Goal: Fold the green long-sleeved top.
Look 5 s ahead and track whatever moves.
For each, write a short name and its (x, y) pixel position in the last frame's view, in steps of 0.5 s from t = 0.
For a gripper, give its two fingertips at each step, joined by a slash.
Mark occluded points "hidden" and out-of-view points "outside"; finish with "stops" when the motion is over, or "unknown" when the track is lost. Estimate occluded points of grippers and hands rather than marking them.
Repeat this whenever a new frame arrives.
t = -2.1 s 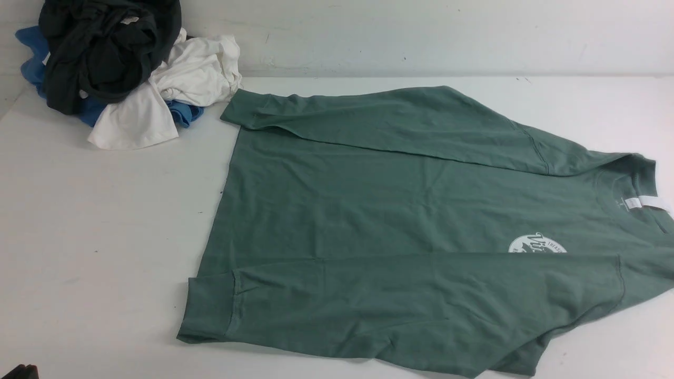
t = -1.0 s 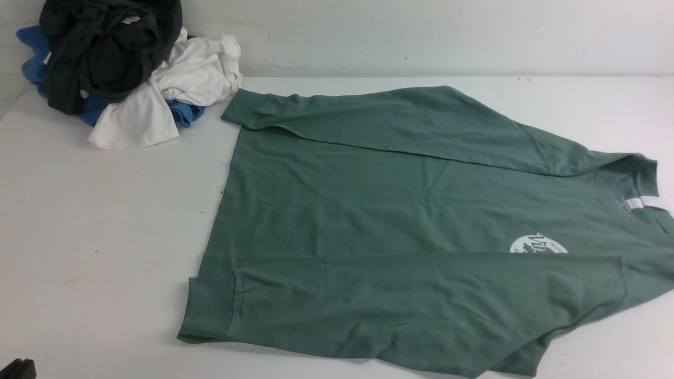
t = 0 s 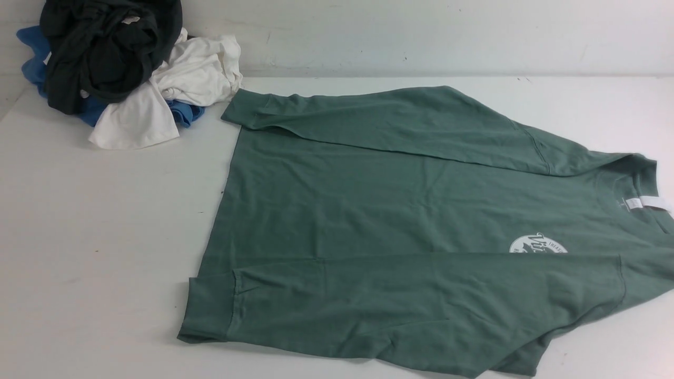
green long-sleeved top: (416, 232) (416, 232) (416, 232) (416, 230) (414, 224) (413, 222) (413, 224) (417, 234) (425, 248) (425, 252) (423, 255)
robot's left gripper: outside (155, 265)/(158, 266) (184, 290)/(207, 291) (220, 271)/(221, 271) (226, 106)/(227, 106) (229, 140)/(240, 142) (255, 154)/(267, 157) (213, 114)/(235, 113) (233, 135)/(244, 135) (259, 56)/(259, 56) (232, 227)/(232, 227)
robot's right gripper: outside (637, 286)/(637, 285) (526, 287)/(526, 287) (522, 286)/(522, 286) (522, 286)/(522, 286) (513, 279)/(513, 279) (480, 308)/(480, 308) (522, 360)/(522, 359) (520, 347)/(520, 347) (576, 273)/(576, 272) (612, 229)/(612, 229)

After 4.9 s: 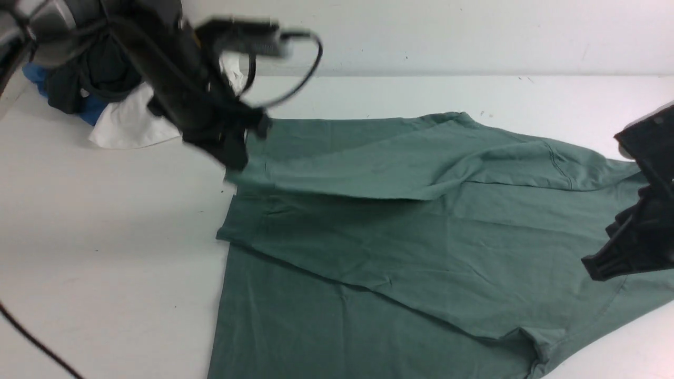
green long-sleeved top: (423, 255) (423, 256) (423, 256) (423, 256) (402, 253) (382, 245) (373, 211) (369, 189) (369, 205) (365, 207) (368, 211)
robot's left gripper: (243, 168)/(243, 168) (229, 252)/(233, 252) (224, 316)/(244, 332) outside (166, 285)/(167, 285) (105, 239)/(106, 239) (112, 166)/(113, 167) (175, 136)/(184, 139) (163, 110)/(186, 117) (187, 239)/(193, 241) (138, 82)/(145, 84)
robot's right gripper: (618, 235)/(618, 235) (592, 225)/(592, 225) (582, 237)/(582, 236) (519, 276)/(519, 276) (538, 331)/(542, 324) outside/(580, 344) (639, 226)/(640, 225) (555, 182)/(567, 174) (596, 182)/(610, 177) (601, 238)/(607, 238) (597, 232)/(638, 233)

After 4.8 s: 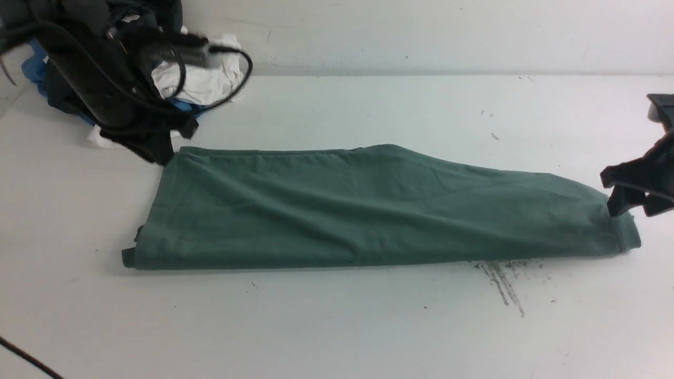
green long-sleeved top: (360, 211) (380, 213) (385, 215) (382, 217) (376, 218) stops
robot's left gripper: (165, 161)/(171, 163) outside (58, 258)/(67, 261) (74, 240)/(82, 243) (110, 221)/(119, 223) (310, 241)/(313, 242) (284, 234)/(286, 235) (132, 164)/(135, 166) (82, 306)/(86, 308) (44, 283)/(48, 285) (44, 283)/(49, 285)
robot's right gripper: (609, 214)/(640, 214) (596, 239)/(614, 240) outside (327, 148)/(331, 148) (294, 140)/(319, 130) (436, 215)/(436, 215) (453, 199)/(453, 199) outside (639, 260)/(639, 260) (641, 363)/(641, 363) outside

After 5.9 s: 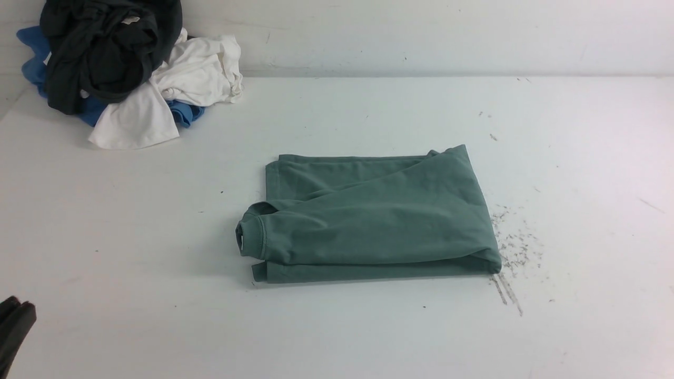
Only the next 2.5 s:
robot's left gripper: (31, 312)/(36, 314) outside stops

